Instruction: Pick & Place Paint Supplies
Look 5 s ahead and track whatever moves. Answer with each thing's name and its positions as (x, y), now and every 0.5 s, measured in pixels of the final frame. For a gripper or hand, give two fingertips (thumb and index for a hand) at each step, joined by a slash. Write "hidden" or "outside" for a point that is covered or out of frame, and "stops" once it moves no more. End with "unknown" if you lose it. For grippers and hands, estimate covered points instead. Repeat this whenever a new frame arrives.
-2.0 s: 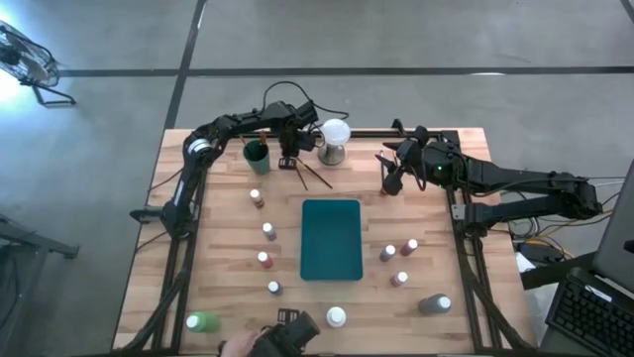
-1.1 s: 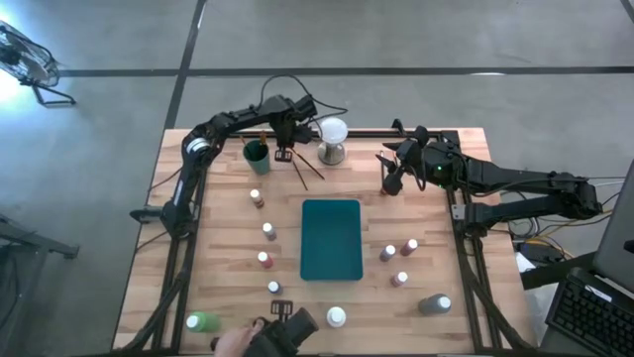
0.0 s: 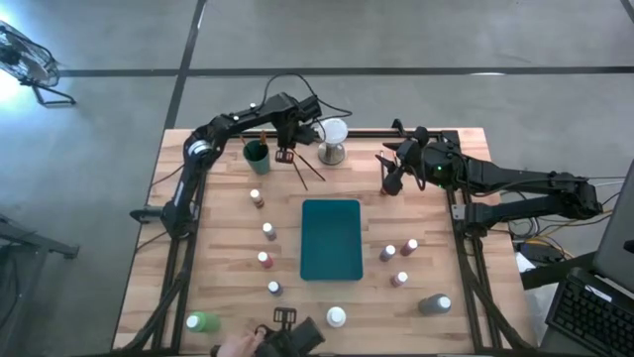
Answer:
human hand on the left: (258, 343)/(262, 330) (258, 347)/(263, 336) (259, 352)/(264, 341) (260, 355)/(266, 346) (263, 355)/(268, 349) outside outside outside outside outside outside
robot's left gripper: (287, 145)/(287, 145) (288, 149)/(288, 149) (289, 148)/(289, 148) (291, 148)/(291, 148) (292, 150)/(292, 150) (295, 154)/(295, 154) (297, 156)/(297, 156) (296, 158)/(296, 158) (298, 160)/(298, 160) stops
robot's right gripper: (376, 155)/(382, 146) (360, 182)/(364, 172) (335, 185)/(339, 176) (321, 183)/(325, 175) (316, 179)/(320, 172) (319, 181)/(324, 174) (318, 183)/(323, 175) (313, 184)/(317, 177) (314, 184)/(318, 178) stops

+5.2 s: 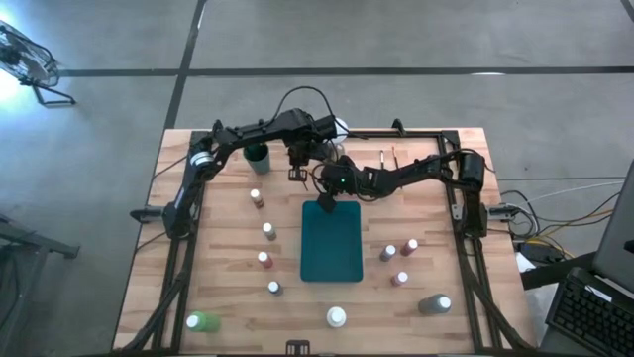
dark paintbrush with reddish-brown bristles: (313, 173) (313, 172) (319, 162) (331, 157) (334, 157) (332, 158) (332, 158) (330, 158) (328, 158) (272, 136) (255, 145)
robot's left gripper: (299, 161)/(299, 162) (298, 142)/(298, 152) (287, 105)/(292, 118) (293, 116)/(296, 128) (310, 134)/(309, 147) (334, 141)/(332, 154) (334, 142)/(331, 154) (333, 148)/(333, 149) (329, 146)/(329, 148) (277, 121)/(278, 123) (257, 129)/(259, 130)
robot's right gripper: (318, 182)/(318, 182) (319, 178)/(319, 177) (323, 167)/(323, 167) (336, 159)/(336, 159) (333, 161)/(333, 161) (333, 160)/(333, 160) (333, 160)/(333, 160) (333, 161)/(333, 160) (341, 163)/(343, 154) (367, 157)/(374, 145) (364, 157)/(370, 147)

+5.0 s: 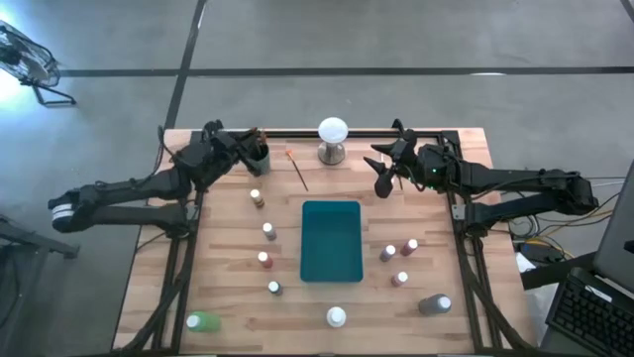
human hand on the left: outside outside outside outside outside outside outside (236, 355)/(241, 347) (240, 346)/(250, 330) (242, 340)/(255, 322) (244, 335)/(259, 316)
robot's left gripper: (257, 129)/(259, 130) (254, 129)/(255, 130) (255, 133)/(256, 134) (259, 138)/(260, 138) (259, 140)/(262, 141) (255, 128)/(260, 132) (269, 127)/(273, 133) (290, 118)/(292, 125) (290, 133)/(289, 140) (285, 133)/(285, 143) (289, 139)/(288, 151)

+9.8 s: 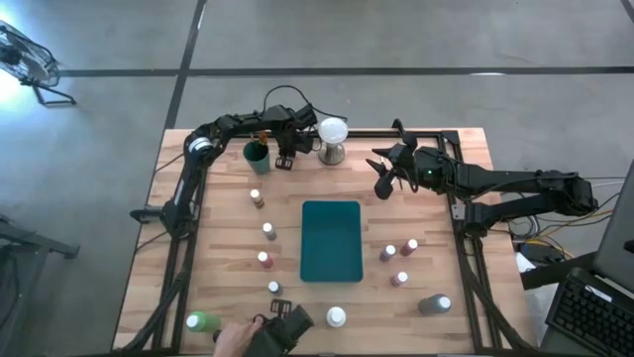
dark paintbrush with orange bristles: hidden hidden hidden hidden (303, 164) (320, 176) (327, 180) stops
human hand on the left: (249, 336)/(261, 319) (247, 341)/(257, 324) (244, 349)/(251, 336) (241, 355)/(246, 349) outside outside outside outside outside outside outside
robot's left gripper: (286, 152)/(286, 153) (279, 148)/(279, 148) (280, 135)/(280, 135) (279, 119)/(279, 119) (296, 132)/(296, 132) (317, 150)/(317, 150) (325, 154)/(325, 154) stops
robot's right gripper: (366, 159)/(371, 151) (367, 158)/(371, 152) (367, 158)/(370, 153) (363, 156)/(368, 149) (367, 149)/(366, 144) (357, 157)/(355, 152) (350, 165)/(345, 160) (338, 167)/(334, 161) (329, 169)/(323, 162) (326, 164)/(323, 161) (322, 166)/(322, 166)

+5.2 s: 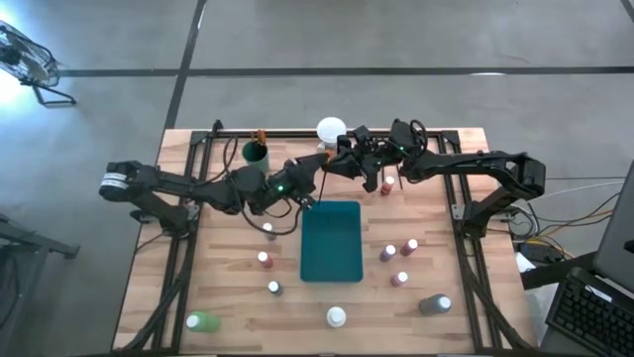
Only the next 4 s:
robot's left gripper: (328, 153)/(327, 153) (277, 124)/(282, 131) (256, 135)/(263, 144) (298, 168)/(301, 176) (321, 170)/(324, 178) (317, 168)/(320, 179) (324, 170)/(327, 182) (328, 172)/(329, 181) (328, 176)/(329, 177)

